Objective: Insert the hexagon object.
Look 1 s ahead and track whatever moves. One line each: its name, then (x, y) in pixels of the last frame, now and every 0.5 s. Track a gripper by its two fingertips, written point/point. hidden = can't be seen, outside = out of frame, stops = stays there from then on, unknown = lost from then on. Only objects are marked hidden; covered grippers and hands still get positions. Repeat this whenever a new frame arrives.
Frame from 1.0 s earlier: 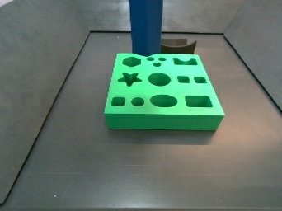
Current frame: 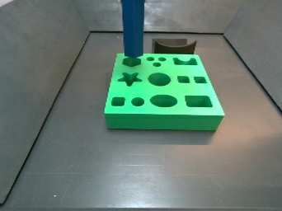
blue hexagonal peg: (133, 20) (131, 29) (131, 37)
robot gripper: (121, 2)/(145, 2) (119, 15)/(143, 15) (119, 19)/(143, 19)

